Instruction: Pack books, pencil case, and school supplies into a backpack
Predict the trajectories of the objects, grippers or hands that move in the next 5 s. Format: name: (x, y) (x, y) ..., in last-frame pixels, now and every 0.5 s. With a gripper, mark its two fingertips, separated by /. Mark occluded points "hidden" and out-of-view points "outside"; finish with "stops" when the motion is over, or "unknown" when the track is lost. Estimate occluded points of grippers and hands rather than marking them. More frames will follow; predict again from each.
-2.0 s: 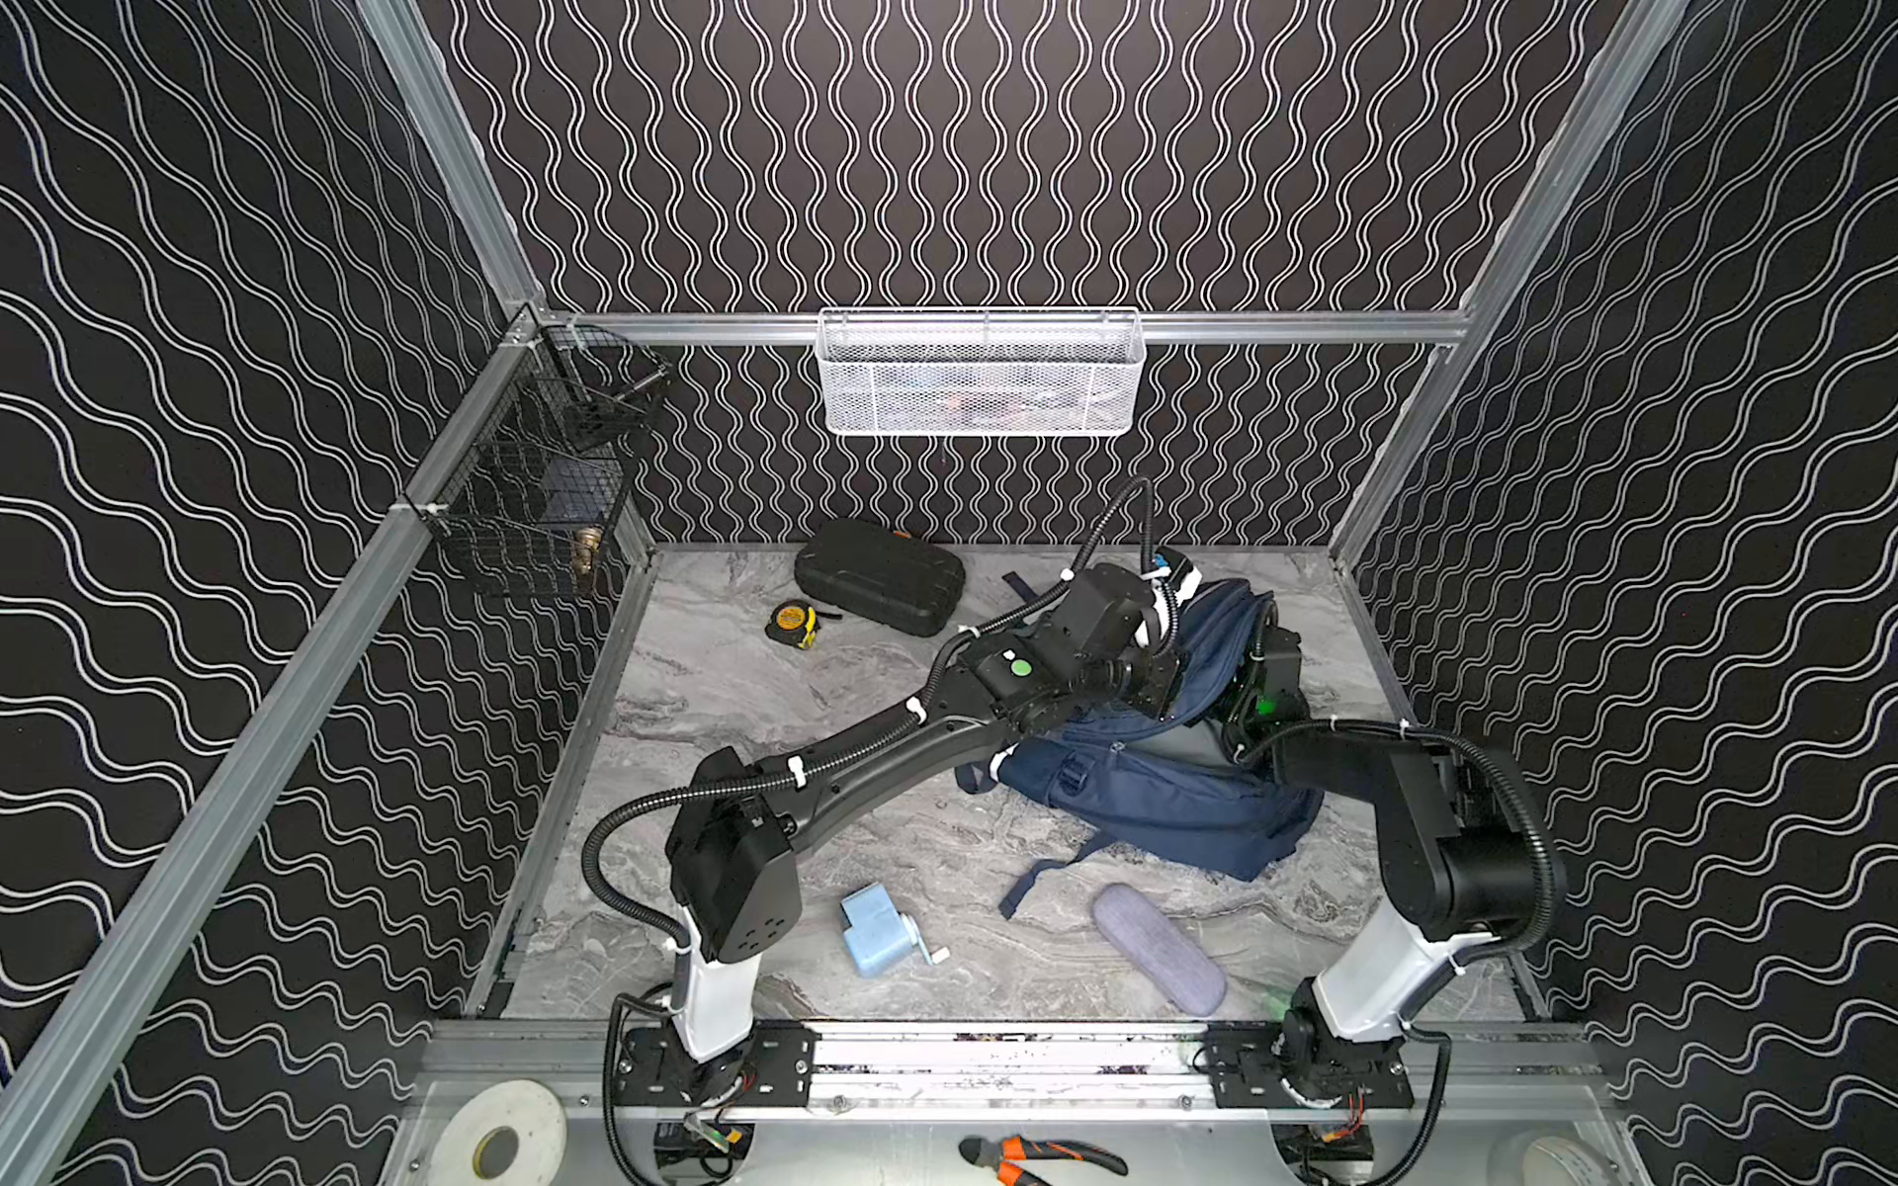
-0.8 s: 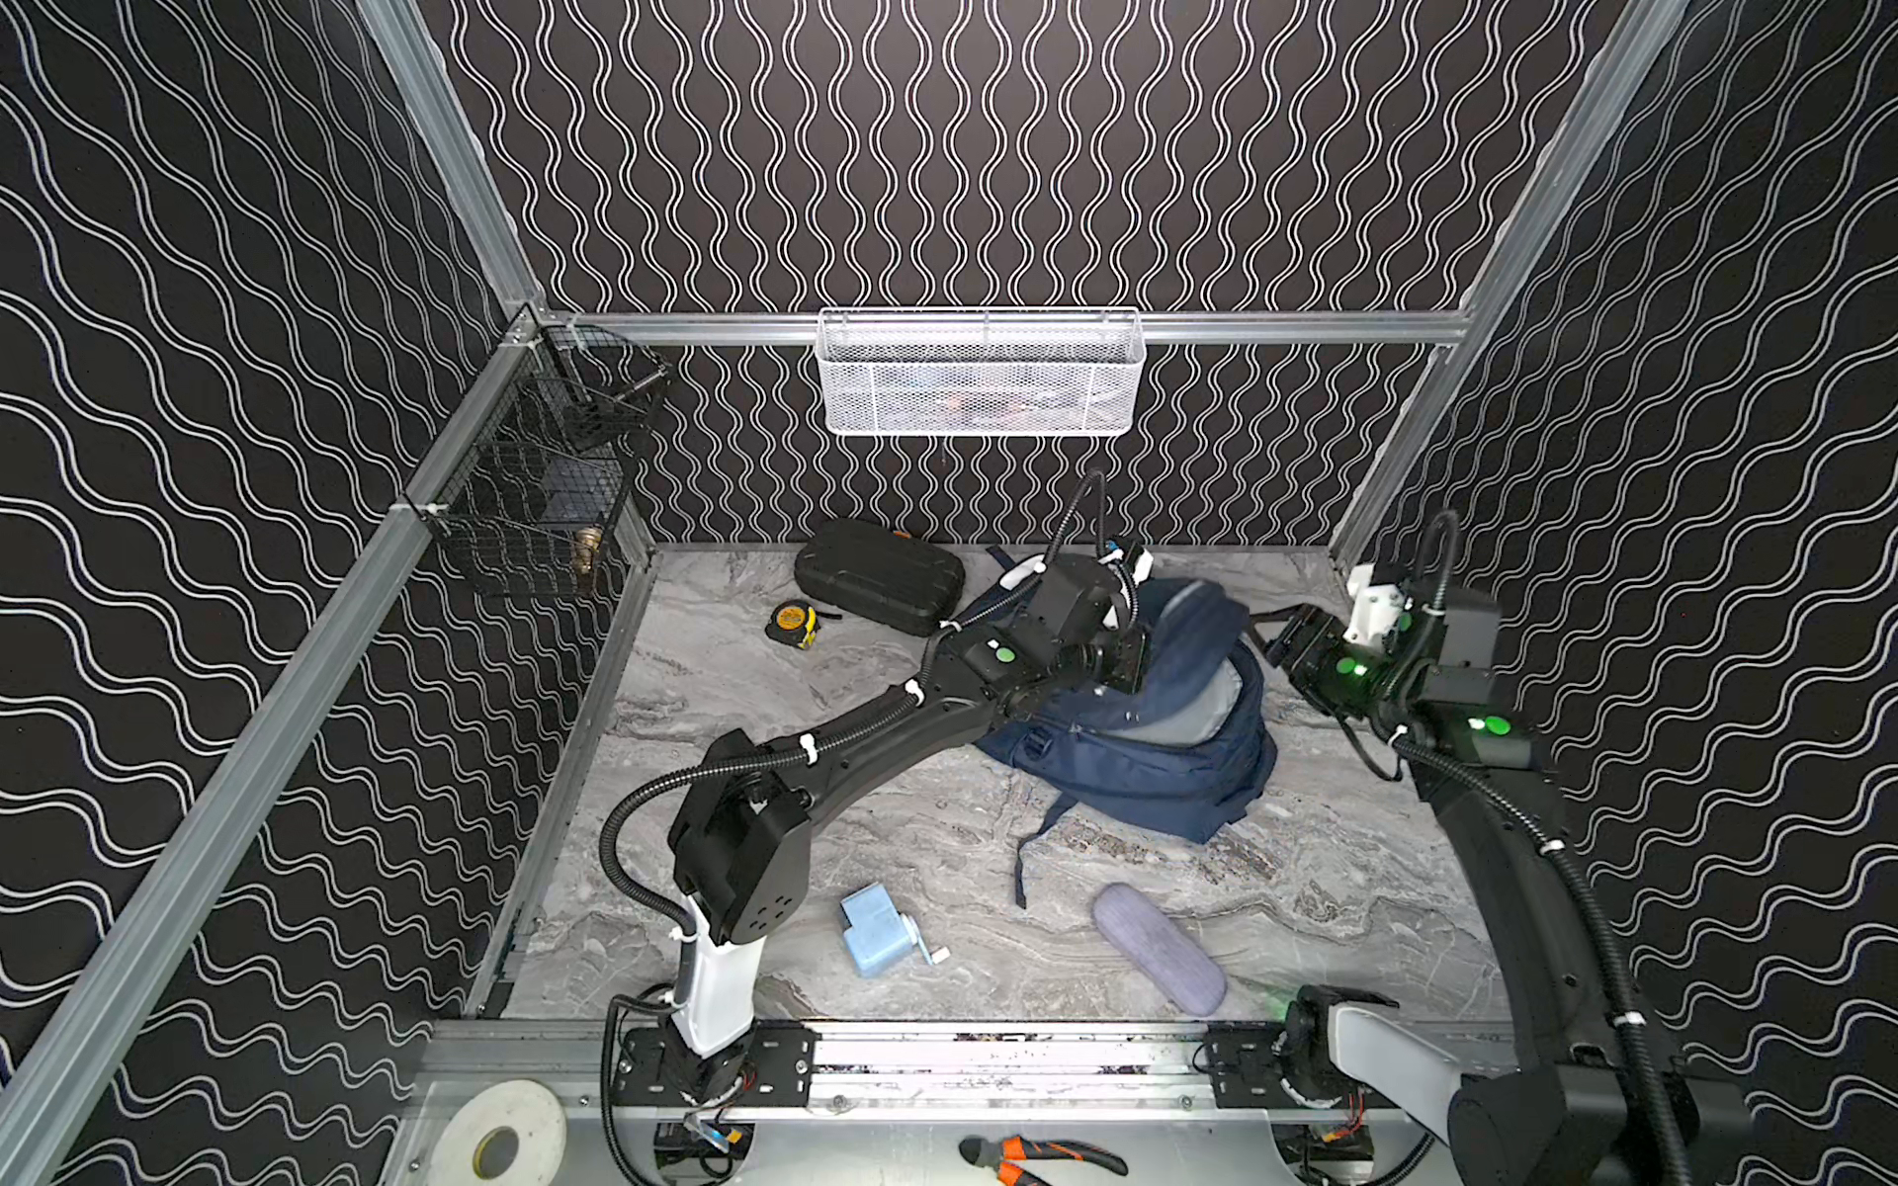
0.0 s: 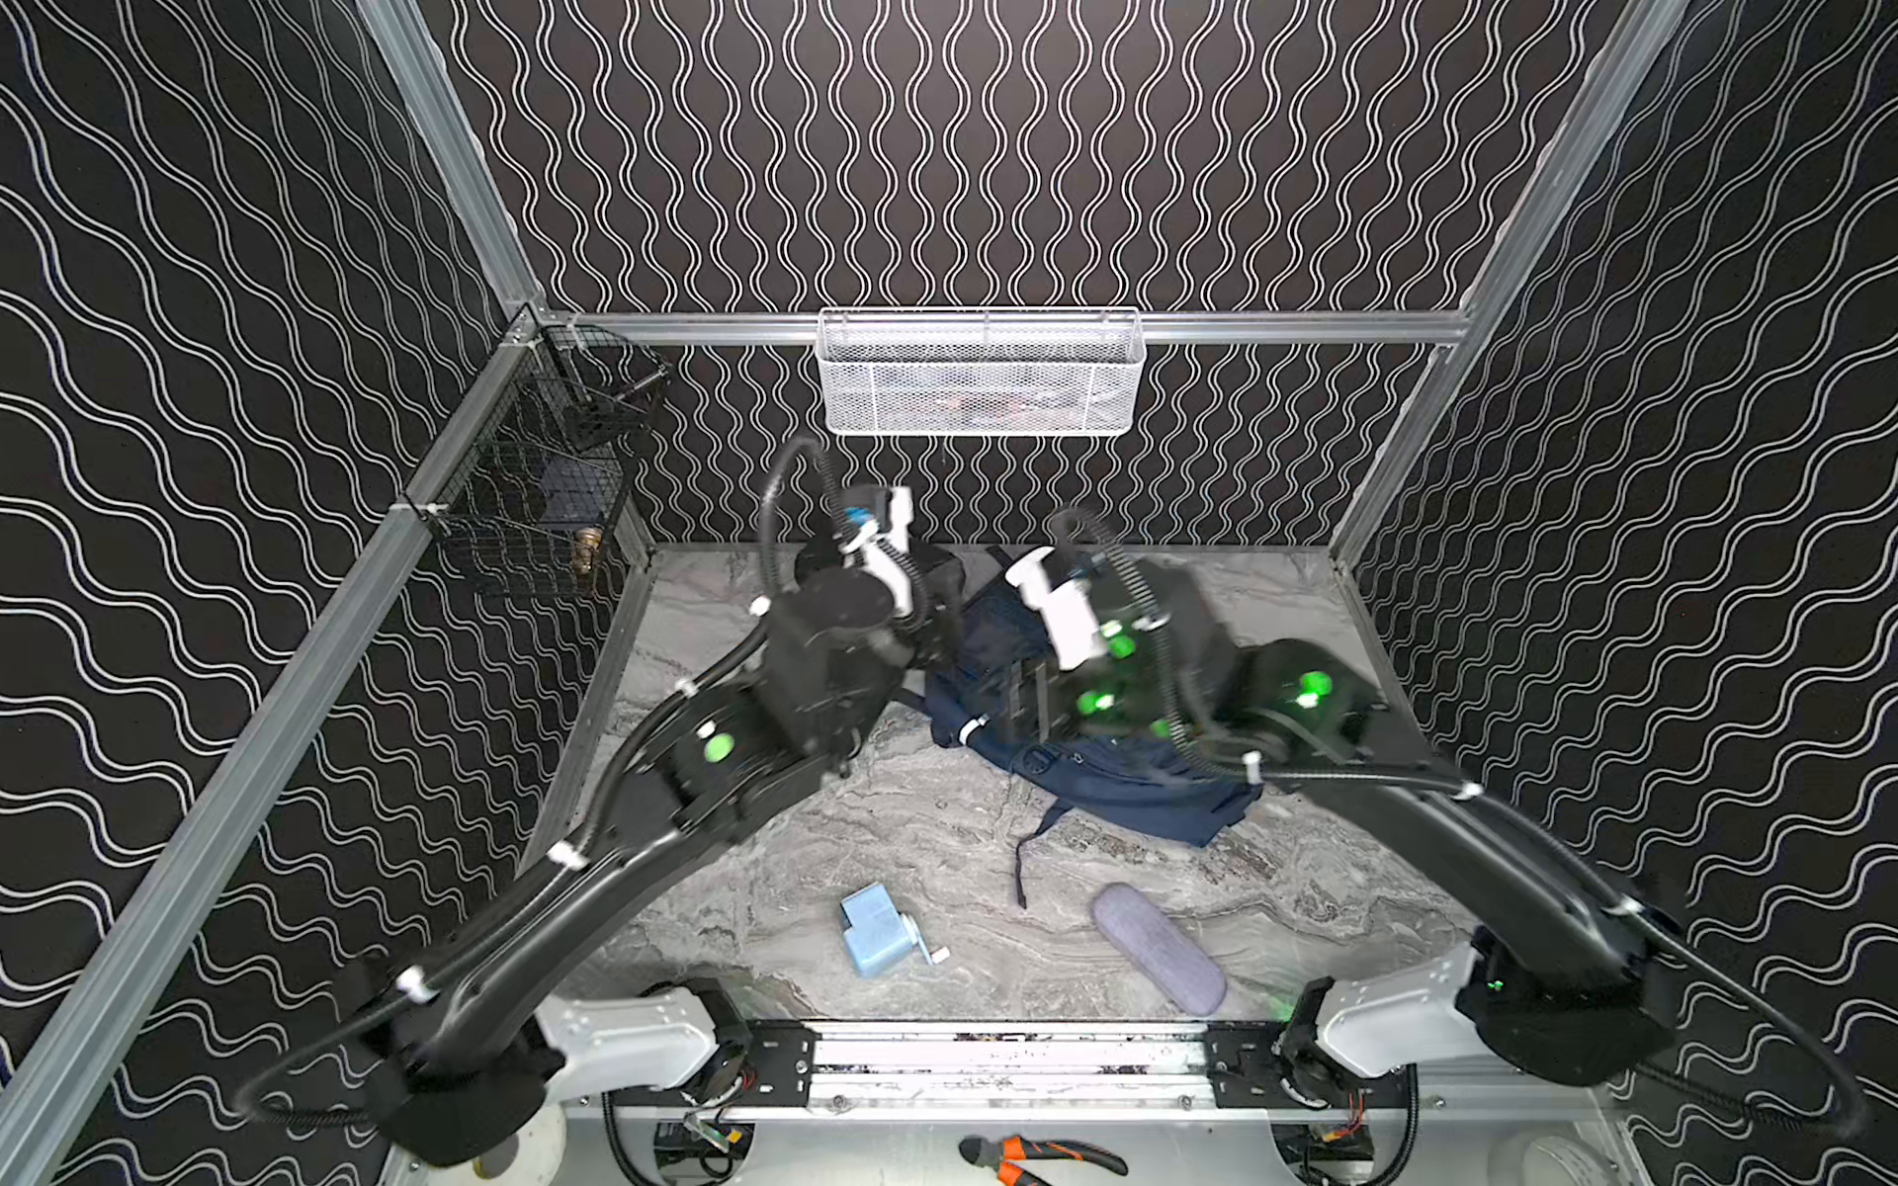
light blue pencil sharpener: (881, 931) (881, 931) (881, 930) (883, 929) (884, 927) (886, 922) (887, 919) (887, 920) (888, 916) (926, 870) (1022, 798)
left gripper: (943, 664)/(952, 629) (806, 773)/(798, 745) (725, 843)/(707, 820) (729, 854)/(712, 830) (737, 854)/(719, 830) (762, 807)/(740, 784) (770, 794)/(746, 770) (752, 824)/(728, 800) (745, 832)/(721, 809) (776, 809)/(753, 785) (858, 767)/(840, 742)
right gripper: (999, 741)/(982, 697) (914, 886)/(889, 841) (862, 971)/(832, 927) (859, 969)/(828, 924) (857, 958)/(825, 914) (859, 917)/(830, 875) (855, 907)/(827, 865) (851, 939)/(821, 897) (857, 946)/(828, 904) (899, 890)/(876, 851) (1004, 805)/(990, 769)

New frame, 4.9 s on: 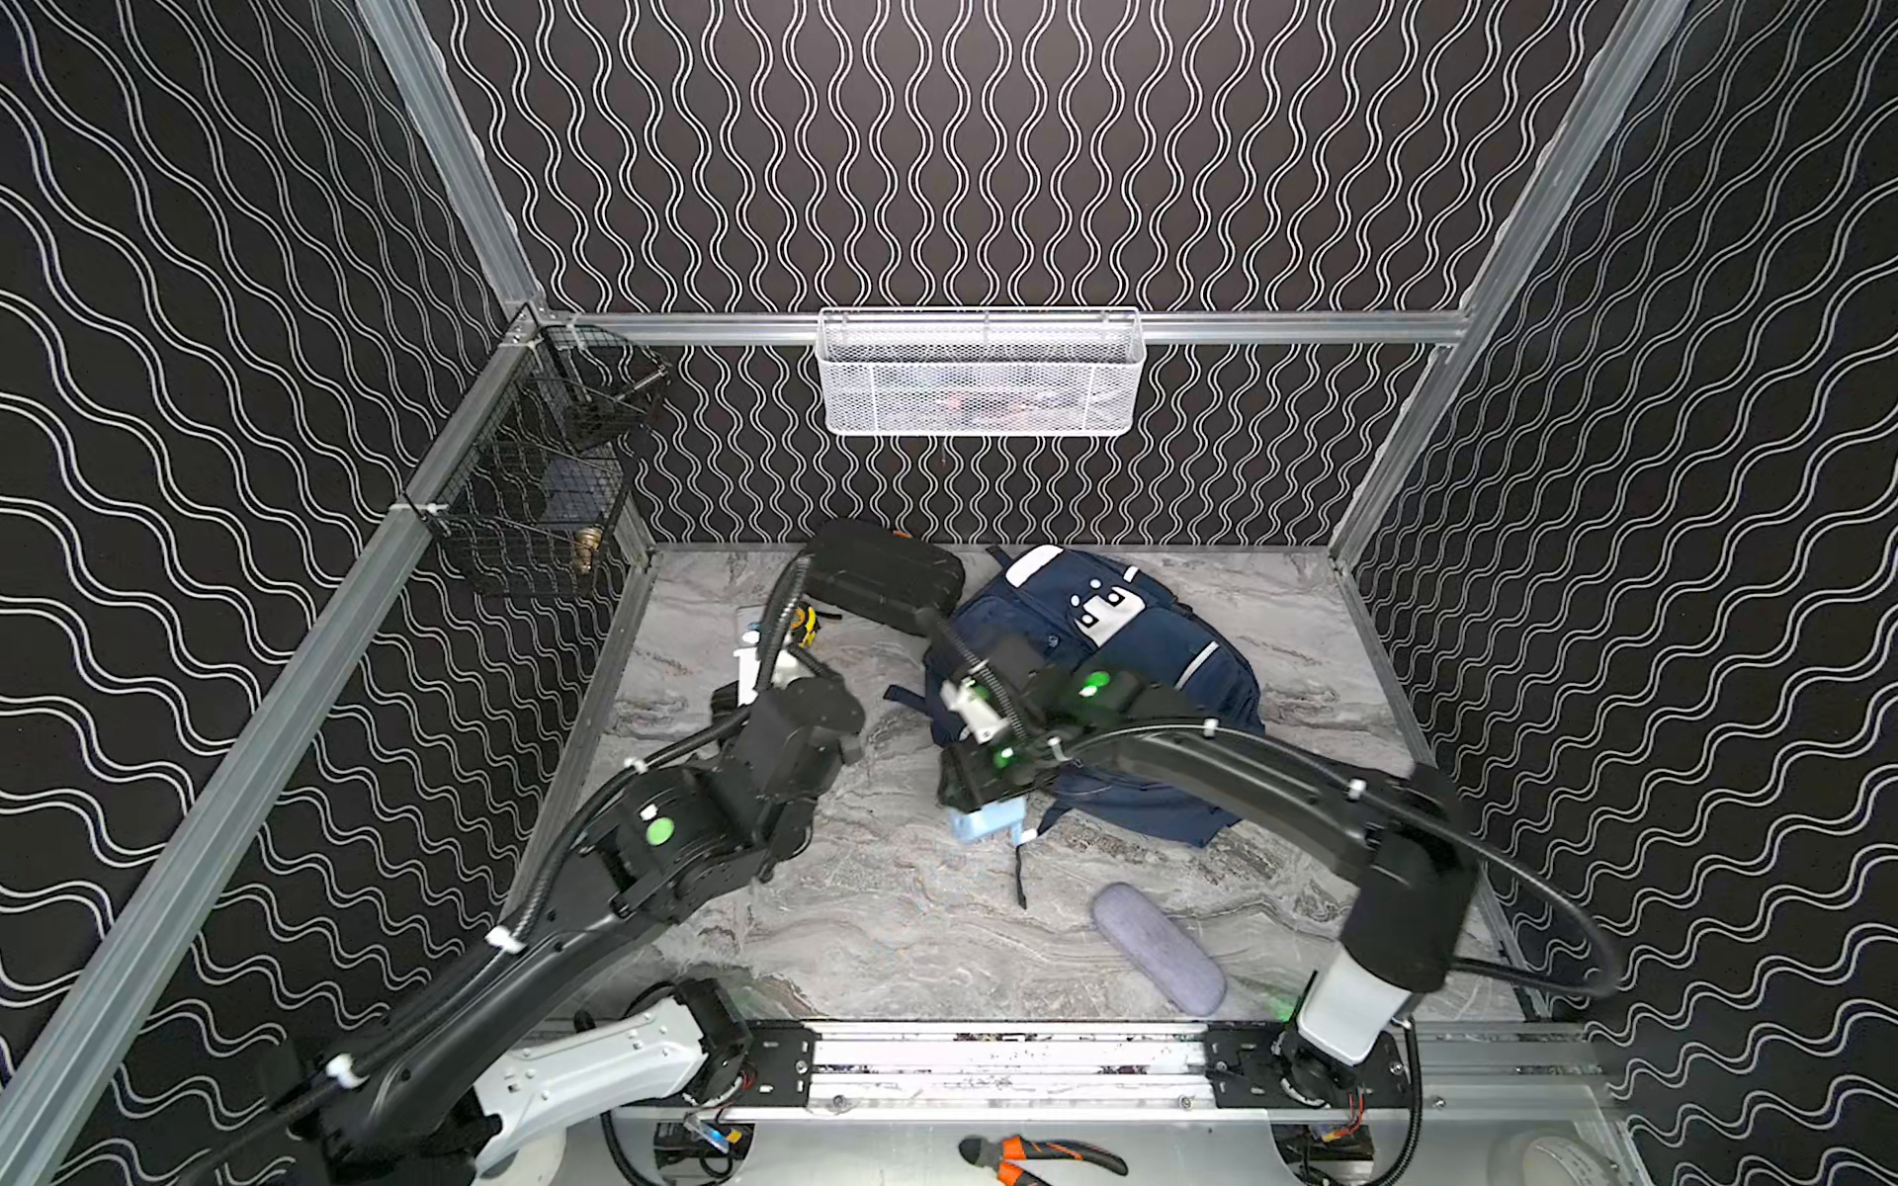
light blue pencil sharpener: (988, 806) (1160, 765) (1229, 771) (1257, 782) (1257, 786) (1250, 780) (1224, 765) (1189, 744) (1175, 738) (1166, 744) (1140, 738)
left gripper: (821, 777)/(798, 753) (1002, 727)/(1010, 698) (1117, 759)/(1137, 729) (1173, 784)/(1196, 756) (1166, 770)/(1182, 753) (1150, 740)/(1162, 728) (1142, 729)/(1154, 717) stops
right gripper: (967, 815)/(949, 780) (1155, 763)/(1153, 725) (1226, 767)/(1230, 729) (1247, 776)/(1252, 737) (1245, 780)/(1252, 741) (1240, 774)/(1243, 736) (1225, 765)/(1221, 727) (1204, 756)/(1195, 718) (1192, 750)/(1183, 712) (1183, 762)/(1180, 709) (1218, 754)/(1210, 692)

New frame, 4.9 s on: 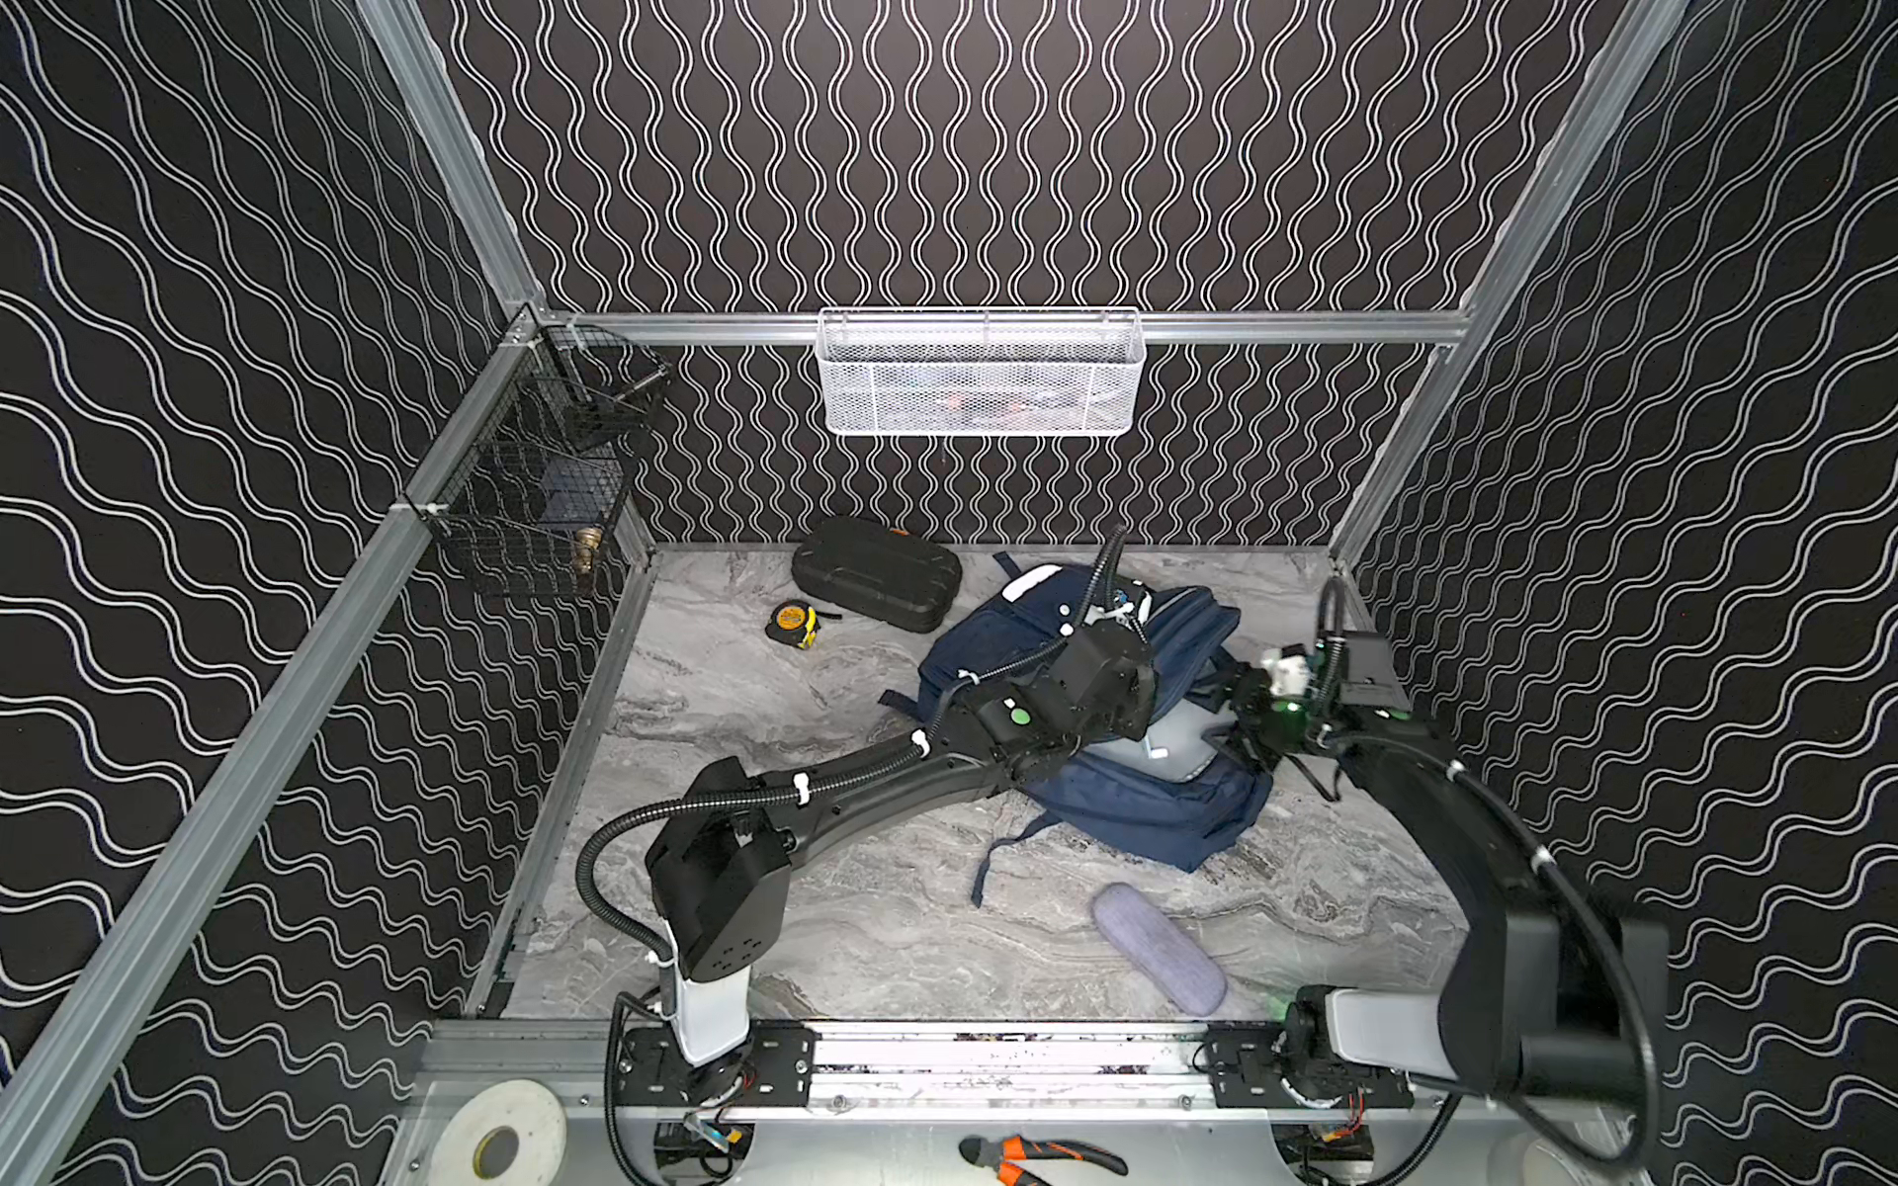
navy blue backpack: (1094, 712) (1085, 715) (1047, 700) (1047, 706) (1047, 712) (1044, 709) (1034, 697) (1043, 697) (1047, 697) (1059, 699) (1061, 710)
left gripper: (1133, 729)/(1145, 718) (1103, 732)/(1115, 720) (1091, 744)/(1103, 732) (1063, 739)/(1080, 719) (1023, 751)/(1045, 726) (954, 817)/(980, 799) (969, 821)/(990, 804) (997, 821)/(1014, 806) (1015, 814)/(1027, 803) (1020, 770)/(1029, 761) (1040, 746)/(1049, 737)
right gripper: (1207, 738)/(1201, 676) (1260, 815)/(1245, 756) (1213, 747)/(1198, 703) (1231, 706)/(1210, 668) (1227, 698)/(1202, 667) (1155, 792)/(1139, 770) (1161, 767)/(1152, 752) (1168, 746)/(1162, 734) (1171, 738)/(1166, 726) (1170, 706)/(1166, 693) (1133, 724)/(1130, 709)

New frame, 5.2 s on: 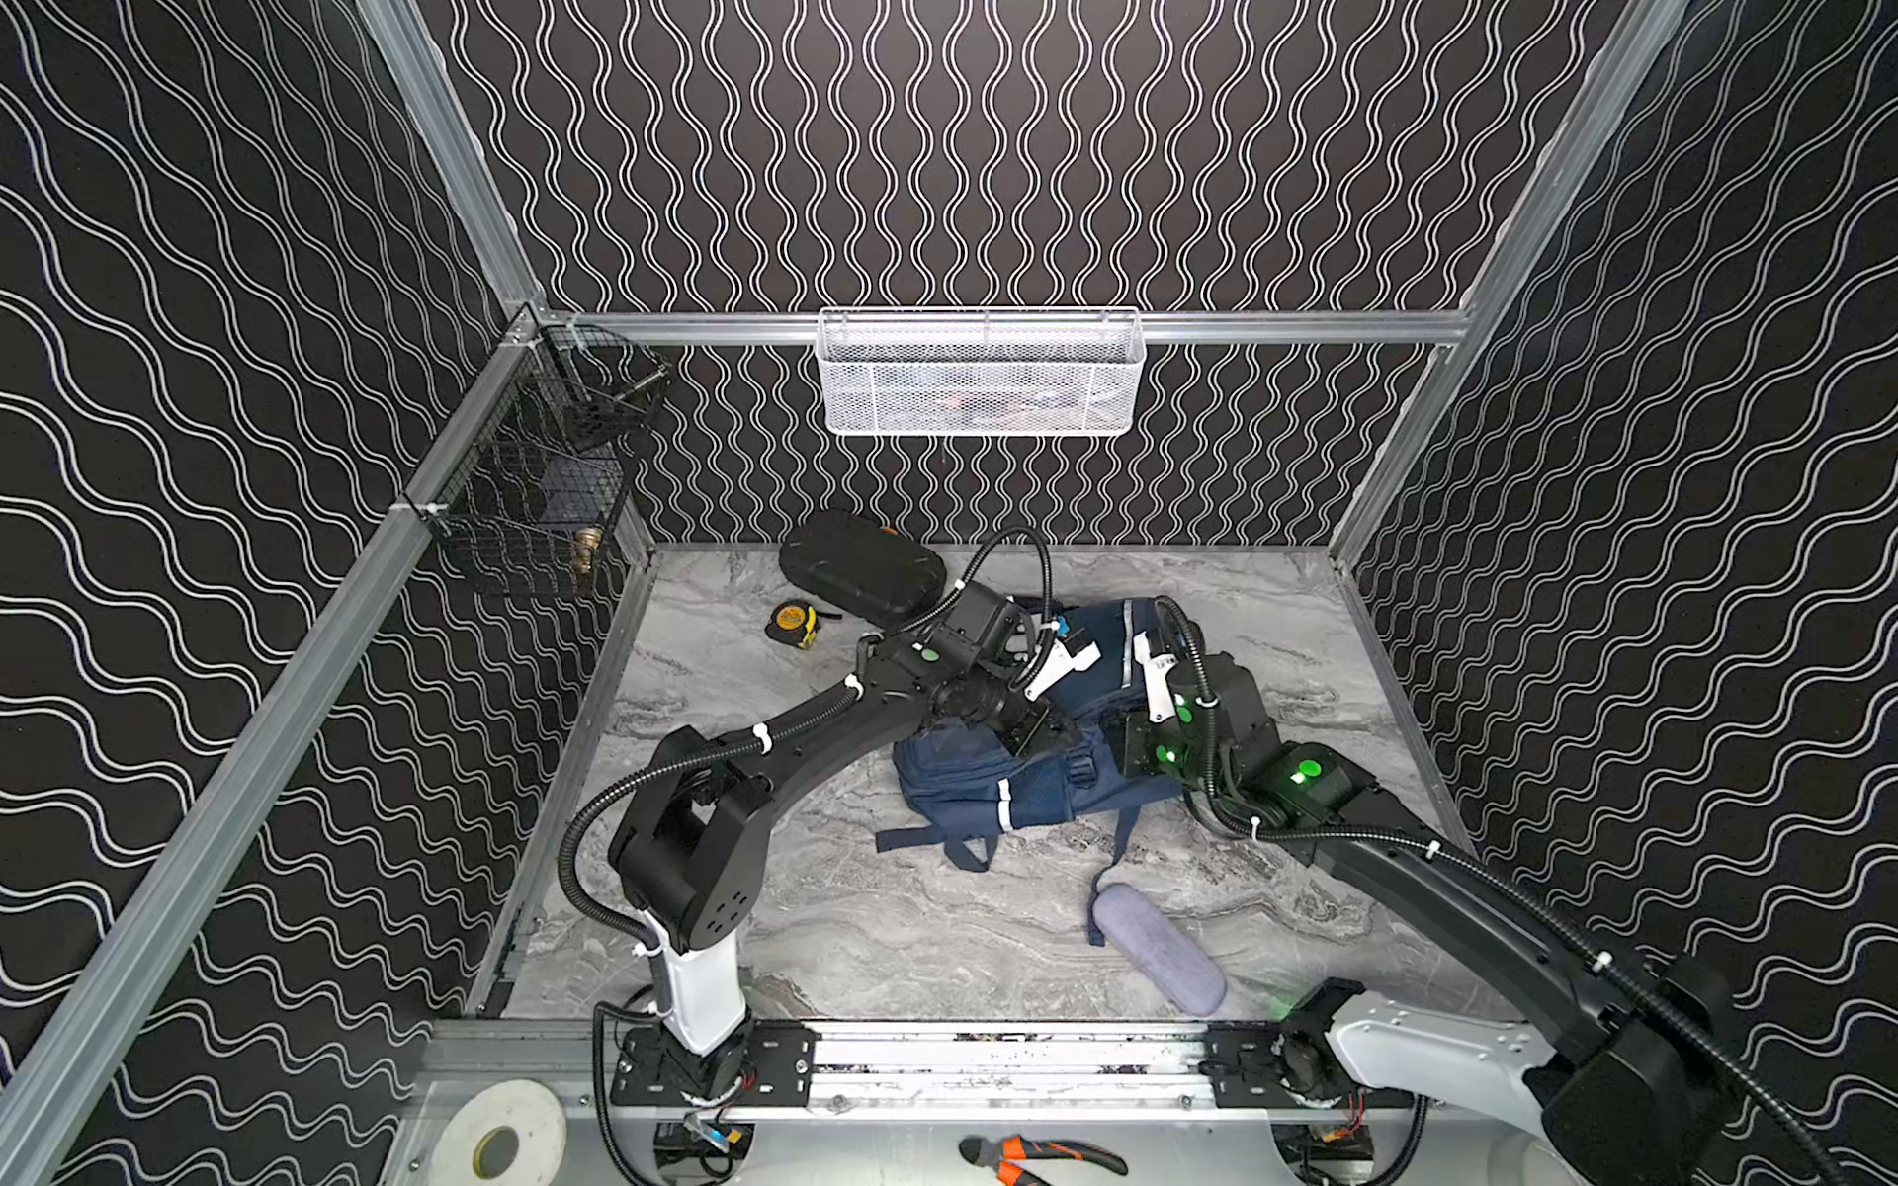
navy blue backpack: (1056, 718) (1059, 718) (1063, 719) (1056, 722) (1041, 725) (1033, 727) (1028, 729) (1020, 729) (1008, 737) stops
left gripper: (1053, 747)/(1062, 738) (1053, 744)/(1062, 735) (1055, 745)/(1063, 736) (1036, 755)/(1048, 744) (1004, 769)/(1019, 753) (1003, 775)/(1020, 759) (1023, 778)/(1041, 763) (1015, 774)/(1030, 760) (987, 774)/(1001, 761) (1000, 797)/(1018, 782) (1002, 804)/(1016, 791)
right gripper: (1109, 750)/(1106, 735) (1094, 753)/(1091, 737) (1103, 763)/(1100, 743) (1118, 768)/(1115, 749) (1129, 772)/(1126, 756) (1130, 773)/(1127, 759) (1126, 772)/(1123, 759) (1119, 767)/(1116, 755) (1095, 775)/(1093, 763) (1071, 793)/(1068, 782) (1075, 780)/(1072, 768)

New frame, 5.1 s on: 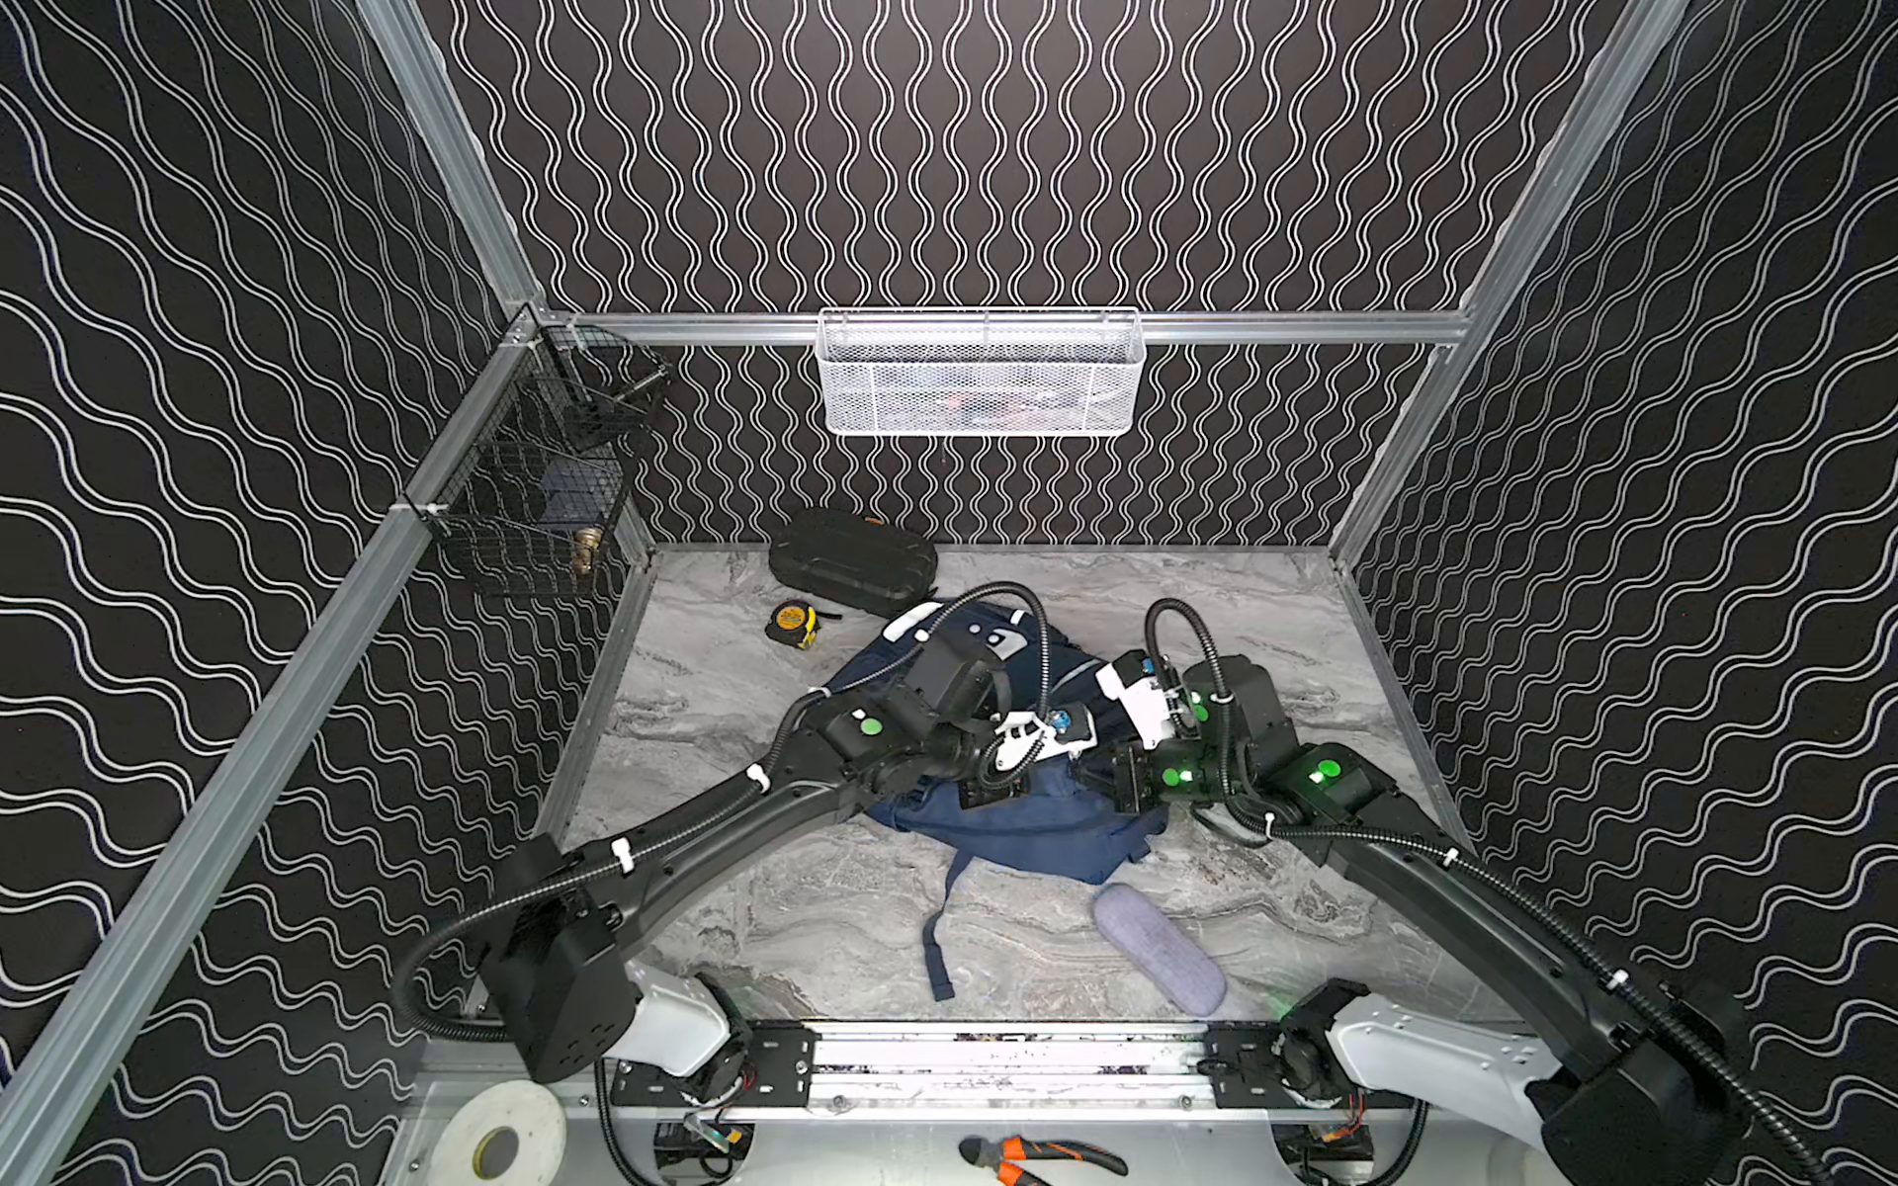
left gripper: (996, 801)/(1008, 789) (931, 771)/(943, 759) (957, 784)/(969, 773) (983, 798)/(995, 786) (996, 798)/(1008, 786) (966, 798)/(978, 786) (936, 803)/(948, 791) stops
right gripper: (1077, 774)/(1074, 762) (1106, 747)/(1103, 735) (1091, 763)/(1088, 751) (1077, 779)/(1074, 767) (1084, 778)/(1081, 763) (1144, 755)/(1141, 737) (1114, 750)/(1114, 733) (1090, 781)/(1088, 765) (1075, 802)/(1072, 789) (1084, 796)/(1081, 782) (1109, 761)/(1106, 749)

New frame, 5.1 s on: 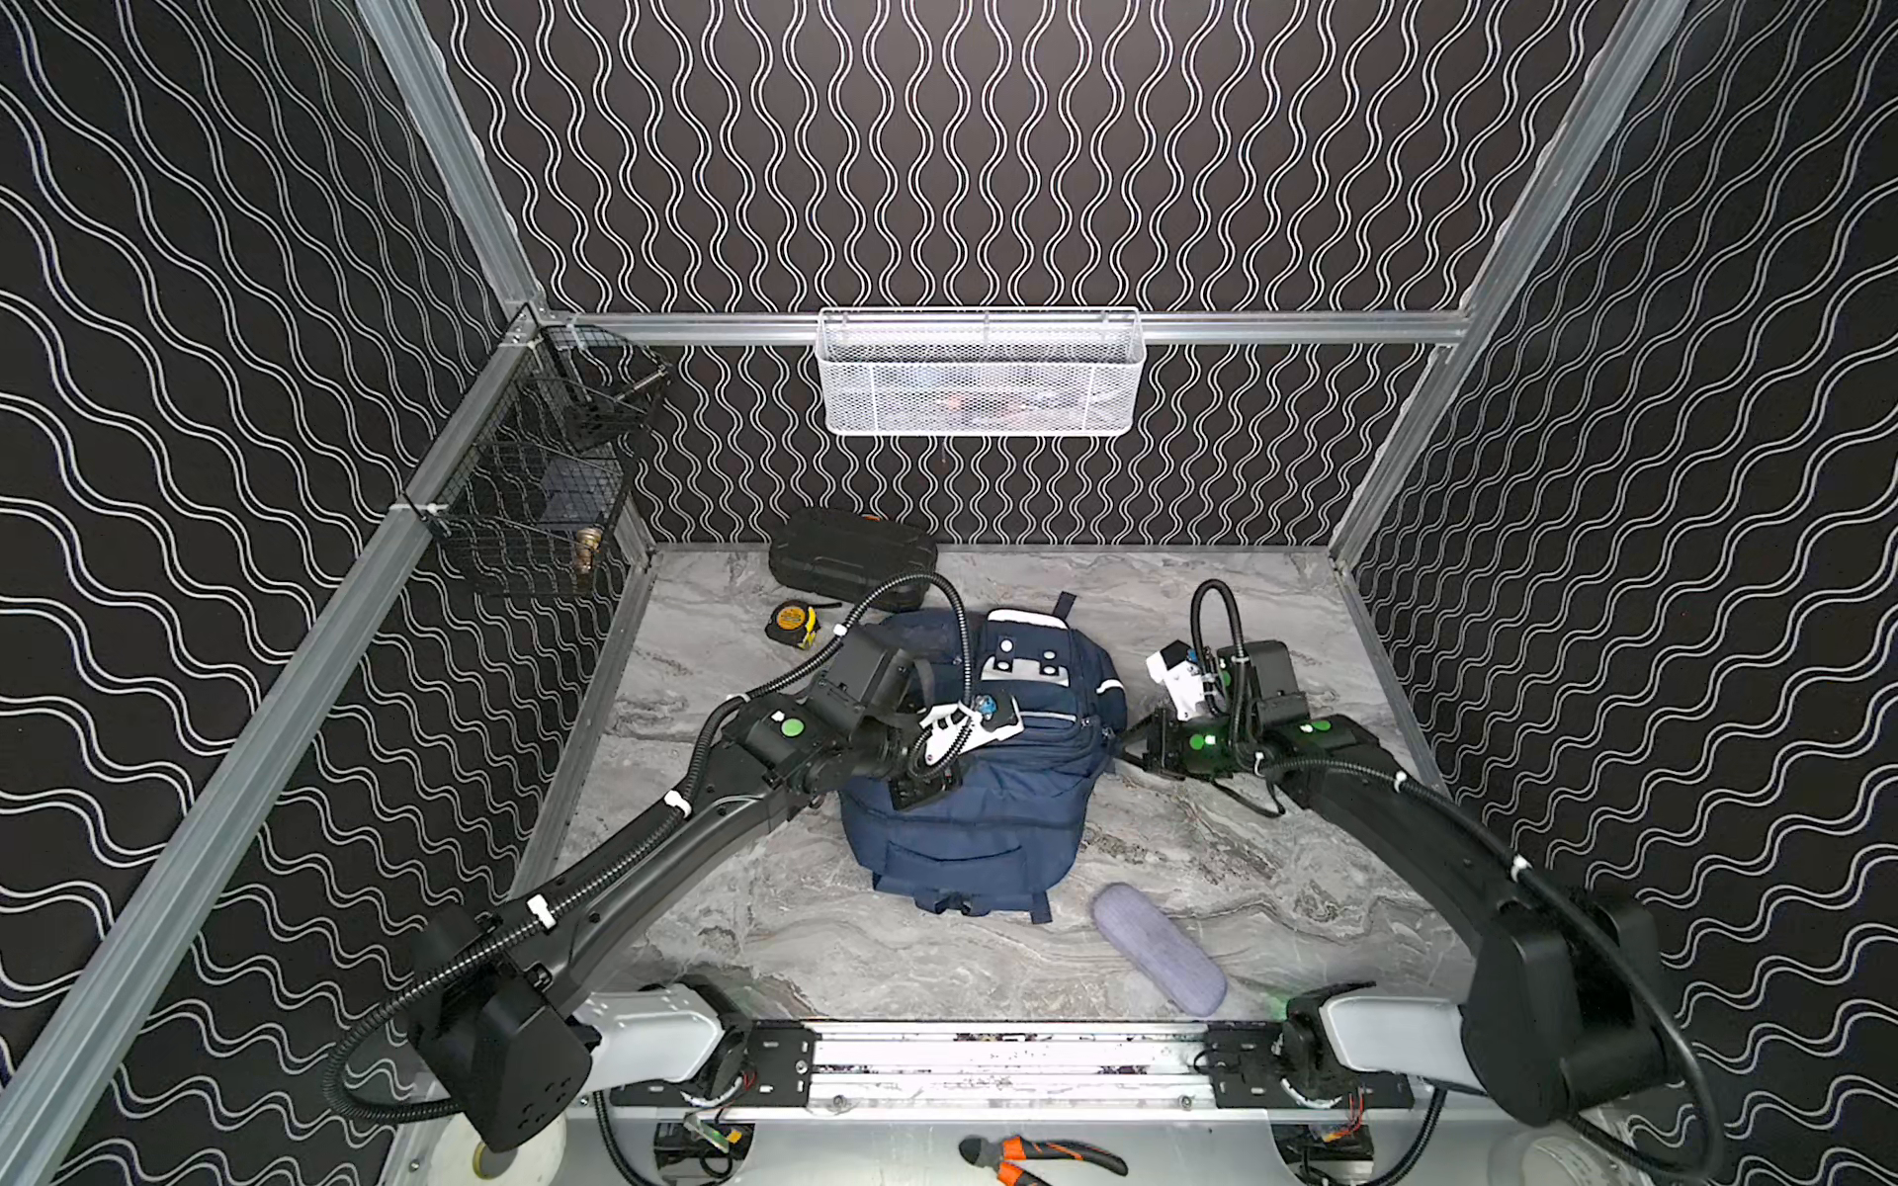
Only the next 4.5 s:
left gripper: (928, 804)/(940, 792) (925, 809)/(937, 798) (940, 798)/(961, 783) (985, 827)/(1008, 809) (985, 830)/(1003, 814) (947, 802)/(960, 789) (921, 797)/(932, 785) (907, 804)/(919, 792) stops
right gripper: (1115, 753)/(1112, 741) (1106, 738)/(1103, 726) (1148, 720)/(1145, 706) (1142, 750)/(1142, 732) (1129, 720)/(1129, 700) (1096, 719)/(1096, 701) (1076, 728)/(1079, 700) (1061, 747)/(1067, 718) (1057, 743)/(1063, 718) (1059, 752)/(1063, 734)

